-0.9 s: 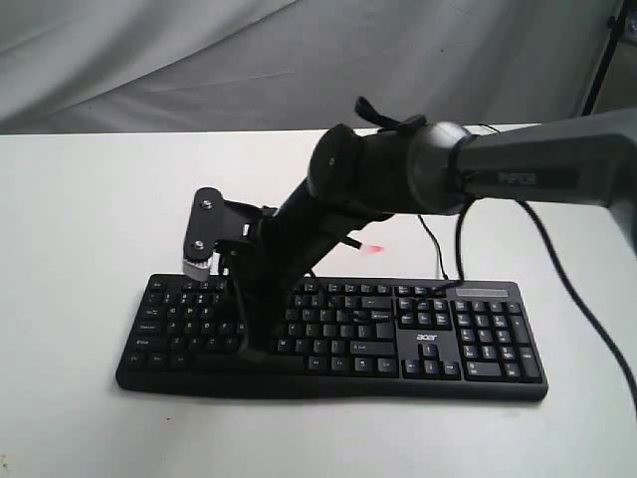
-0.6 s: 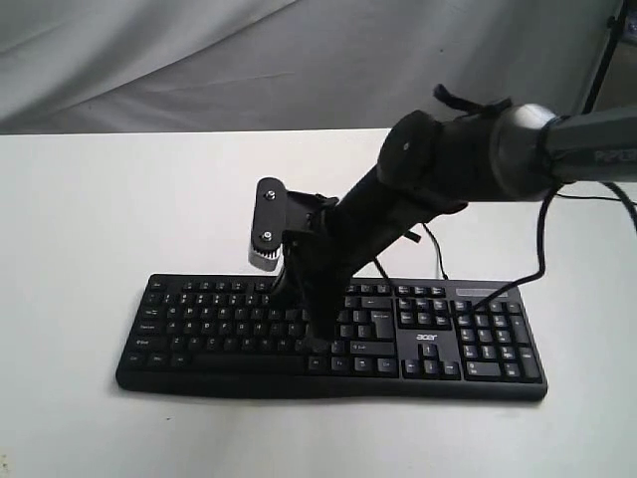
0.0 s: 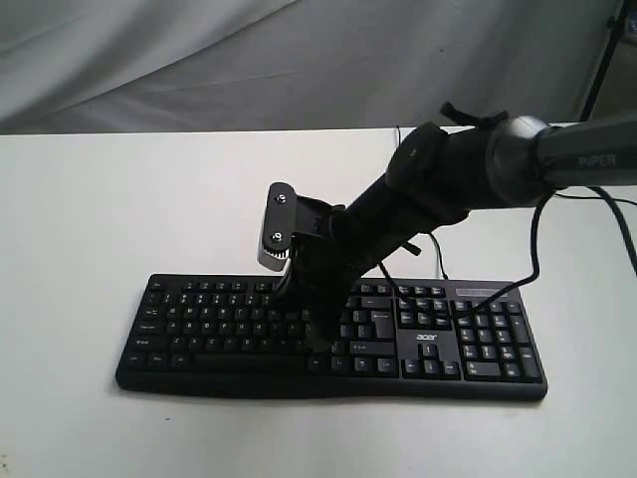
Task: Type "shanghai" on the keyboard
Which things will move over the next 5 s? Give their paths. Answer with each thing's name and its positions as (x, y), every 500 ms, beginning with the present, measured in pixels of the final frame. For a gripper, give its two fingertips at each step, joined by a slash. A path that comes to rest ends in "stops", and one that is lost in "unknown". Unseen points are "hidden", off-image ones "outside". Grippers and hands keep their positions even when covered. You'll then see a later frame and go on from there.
robot's right gripper: (273, 311)/(273, 311) (277, 310)/(277, 310) (276, 311)/(276, 311) (276, 312)/(276, 312) (276, 312)/(276, 312) (279, 317)/(279, 317) (272, 300)/(272, 300) (249, 232)/(249, 232) (251, 81)/(251, 81) outside outside

